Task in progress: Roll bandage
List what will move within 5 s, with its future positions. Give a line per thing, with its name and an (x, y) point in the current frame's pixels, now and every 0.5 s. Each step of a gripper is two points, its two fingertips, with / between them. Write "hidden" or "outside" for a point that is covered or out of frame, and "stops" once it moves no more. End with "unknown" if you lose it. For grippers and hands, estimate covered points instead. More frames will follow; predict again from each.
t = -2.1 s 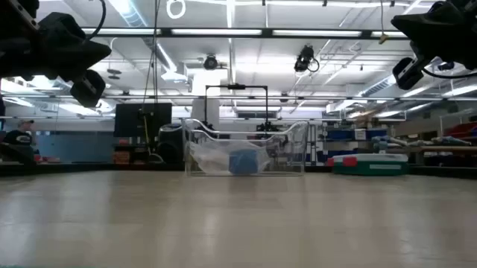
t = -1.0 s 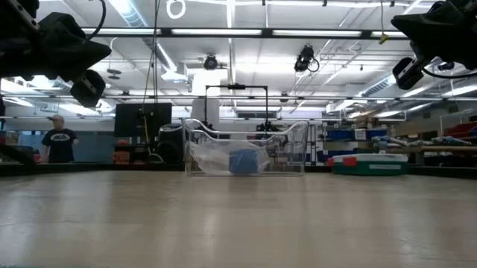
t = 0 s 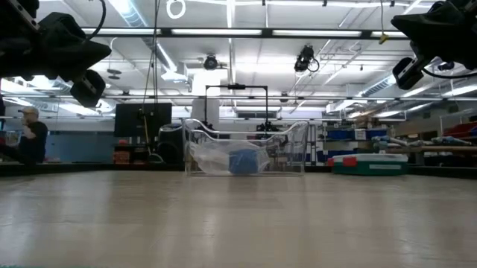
left gripper: (112, 50)/(110, 48) (112, 50)/(110, 48) (112, 50)/(110, 48) (112, 50)/(110, 48) (112, 51)/(110, 49) (116, 54)/(114, 51) (127, 42)/(125, 39) (117, 11)/(114, 9) (113, 4)/(111, 2) outside outside
right gripper: (391, 22)/(393, 19) (391, 22)/(393, 19) (390, 21)/(392, 17) (387, 13)/(389, 10) outside outside outside outside outside outside outside

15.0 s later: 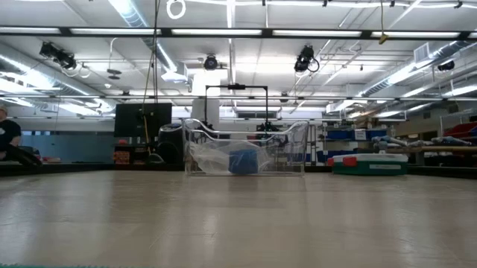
green bandage roll with loose strip: (45, 266) (45, 266) (75, 262) (125, 255) (175, 247) (175, 247) (175, 247) (174, 247) (168, 242) (161, 233) (153, 223)

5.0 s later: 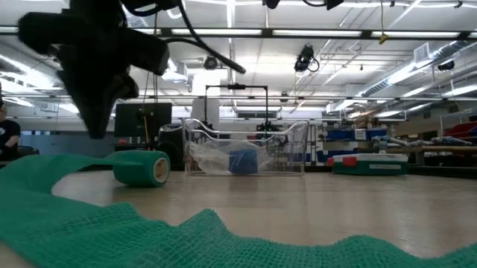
green bandage roll with loose strip: (153, 223) (153, 223) (153, 223) (153, 223) (153, 223) (158, 223) (168, 221) stops
left gripper: (94, 138)/(101, 138) (97, 130)/(103, 129) (98, 134)/(104, 134) (104, 151)/(110, 150) (119, 156)/(126, 155) (125, 159)/(134, 157) (133, 153)/(148, 152) (133, 150)/(153, 148) (135, 148)/(148, 144) (128, 106)/(154, 97) (107, 69)/(144, 58)

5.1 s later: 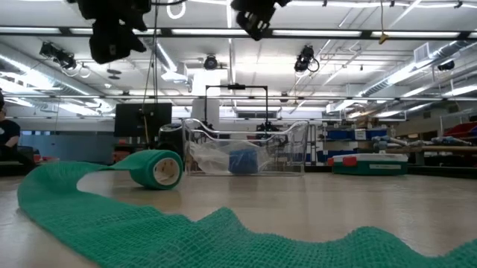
green bandage roll with loose strip: (165, 223) (165, 223) (165, 223) (166, 222) (173, 220) (181, 219) (179, 221) (177, 222) (175, 223) stops
left gripper: (103, 62)/(142, 51) (84, 57)/(123, 50) (67, 50)/(102, 46) (55, 46)/(87, 44) stops
right gripper: (231, 5)/(237, 18) (191, 67)/(196, 72) (161, 105)/(165, 111) (149, 140)/(148, 139) (153, 153)/(147, 144) (153, 143)/(148, 141) (168, 154)/(154, 152) (172, 164)/(157, 158) (169, 174)/(158, 160) (156, 166)/(150, 154) (141, 153)/(139, 145)

